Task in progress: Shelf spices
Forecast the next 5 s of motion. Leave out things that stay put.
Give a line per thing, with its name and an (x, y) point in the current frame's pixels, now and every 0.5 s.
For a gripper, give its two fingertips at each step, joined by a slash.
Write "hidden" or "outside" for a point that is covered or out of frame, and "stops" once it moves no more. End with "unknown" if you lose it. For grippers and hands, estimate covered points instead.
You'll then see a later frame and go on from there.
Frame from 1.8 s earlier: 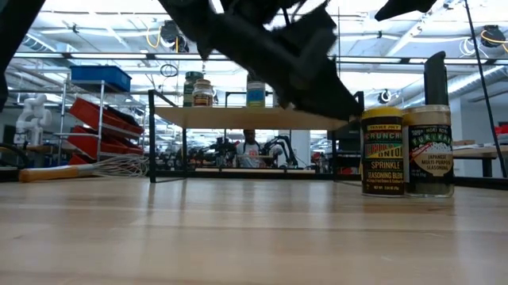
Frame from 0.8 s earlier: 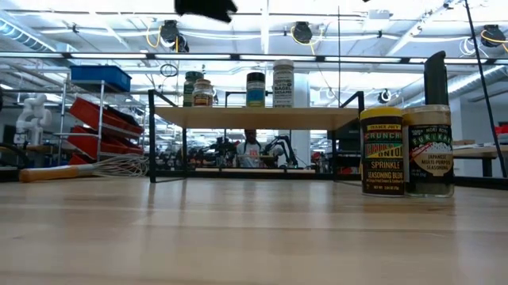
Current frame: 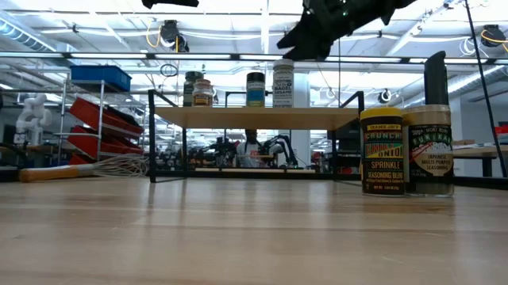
white-labelled bagel seasoning jar: (283, 85) (283, 85) (283, 79) (282, 71) (309, 3) (345, 26) (333, 90) (327, 123) (329, 130) (326, 130) (324, 133)
robot's right gripper: (278, 47)/(282, 58) (275, 66)/(281, 77) (276, 70)/(280, 77) (273, 45)/(275, 56) outside outside/(324, 1) (310, 71)/(303, 80) (303, 98)/(299, 102) (308, 105)/(304, 109) (308, 106)/(305, 110) (307, 110)/(305, 114)

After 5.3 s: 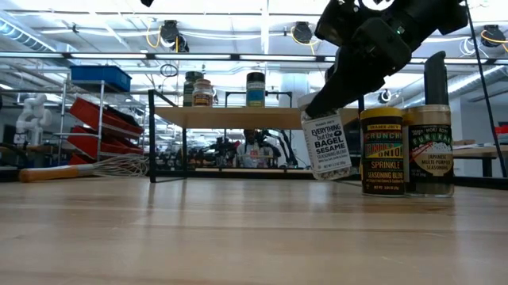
white-labelled bagel seasoning jar: (325, 135) (329, 140) (331, 145) (333, 149) stops
robot's right gripper: (308, 113)/(305, 116) (311, 117)/(308, 120) (311, 117)/(308, 120) (314, 121)/(311, 124) (314, 122)/(312, 126) (314, 113)/(314, 119) (314, 111)/(316, 119) (331, 90)/(320, 100) (339, 112)/(321, 116) (336, 115)/(324, 119) (332, 114)/(327, 121)

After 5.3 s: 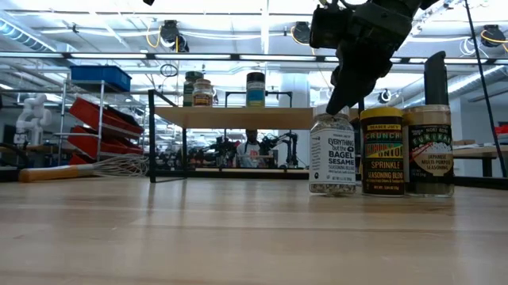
robot's left gripper: outside outside outside outside outside outside outside outside (215, 20)/(217, 11) (235, 42)/(240, 34) (240, 60)/(248, 53)
robot's right gripper: (330, 114)/(328, 121) (331, 111)/(331, 117) (332, 112)/(334, 117) (331, 116)/(335, 121) (331, 111)/(334, 117) (331, 108)/(332, 113) (324, 57)/(322, 68) (345, 54)/(333, 60) (308, 39)/(304, 44) (307, 43)/(303, 47) (307, 43)/(303, 47)

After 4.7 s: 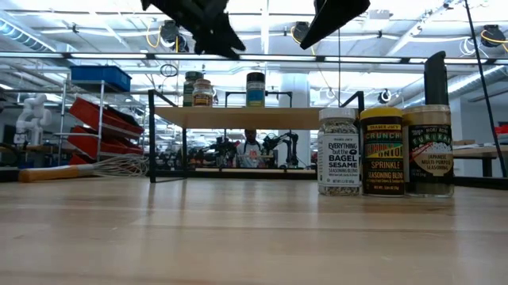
robot's left gripper: (238, 57)/(244, 49) (240, 62)/(246, 55) (212, 59)/(214, 50) (201, 50)/(200, 43) (202, 65)/(203, 61) (206, 73)/(207, 70) (210, 92)/(209, 90) stops

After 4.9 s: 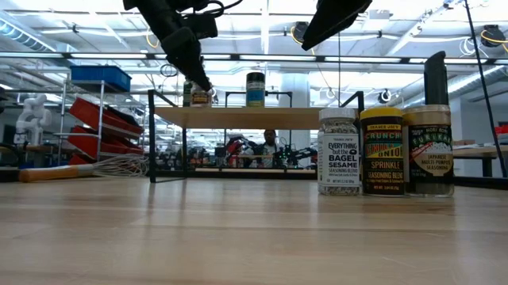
small orange-labelled glass jar: (202, 93) (202, 89) (193, 89) (172, 86) (149, 94) (130, 101) (125, 94) (114, 111) (105, 131) (115, 133) (124, 137)
robot's left gripper: (209, 91)/(208, 89) (209, 86)/(208, 84) (203, 87)/(202, 82) (183, 86)/(178, 78) (167, 88)/(160, 79) (145, 110)/(136, 103) (143, 93)/(135, 85) (130, 110)/(122, 103) (116, 137)/(106, 130) (135, 126)/(127, 121) (153, 120)/(148, 115)

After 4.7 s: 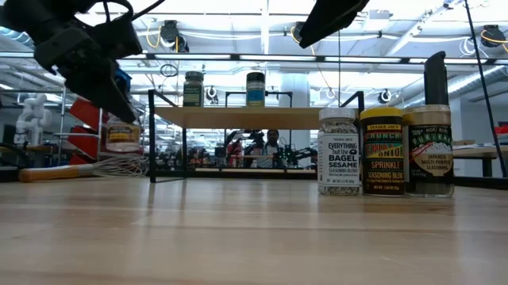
small orange-labelled glass jar: (123, 130) (125, 141) (126, 152) (128, 162) (124, 165) (124, 167) (122, 167) (119, 167) (116, 167) stops
robot's left gripper: (140, 124)/(134, 119) (155, 136)/(149, 134) (148, 156)/(141, 157) (145, 157)/(137, 158) (142, 160)/(133, 160) (139, 164)/(131, 165) (139, 165)/(129, 167) (136, 167)/(125, 168) (130, 169)/(117, 167) (145, 140)/(128, 131) (156, 81)/(143, 65)

